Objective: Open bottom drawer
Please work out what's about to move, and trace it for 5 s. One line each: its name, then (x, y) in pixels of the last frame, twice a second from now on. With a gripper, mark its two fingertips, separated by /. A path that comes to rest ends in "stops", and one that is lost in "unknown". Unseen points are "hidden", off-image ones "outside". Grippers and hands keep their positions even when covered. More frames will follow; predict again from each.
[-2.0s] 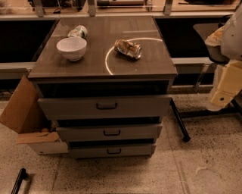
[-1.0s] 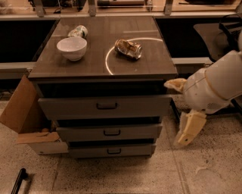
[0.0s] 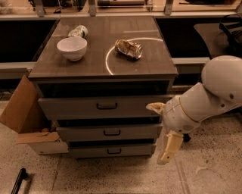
robot gripper with yellow fingers: (147, 107)/(161, 163) (139, 122)/(152, 172) (132, 135)/(144, 181) (129, 142)/(140, 187) (128, 146)/(139, 189) (129, 149)/(139, 189) (129, 154)/(139, 191) (129, 153)/(139, 189) (129, 147)/(140, 178) stops

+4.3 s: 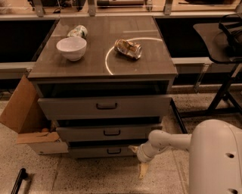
gray drawer with black handle: (112, 150) (112, 150) (112, 150) (112, 150) (112, 150) (112, 150) (112, 150) (112, 150) (112, 150) (112, 153) (113, 159)
robot gripper with yellow fingers: (129, 147)/(140, 178) (130, 147)/(141, 177) (131, 146)/(141, 175) (131, 144)/(140, 173) (132, 143)/(140, 171) (132, 142)/(139, 170) (132, 141)/(138, 169) (132, 140)/(137, 169) (132, 142)/(135, 166) (132, 148)/(133, 165) (133, 163)/(134, 171)

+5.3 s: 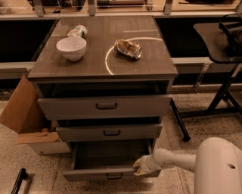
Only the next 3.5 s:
robot gripper with yellow fingers: (133, 166)/(135, 174) (133, 168)/(134, 176) (132, 171)/(133, 179) (132, 171)/(133, 179) (132, 171)/(133, 179) (132, 172)/(133, 180) (131, 172)/(132, 180) (132, 161)/(138, 188)

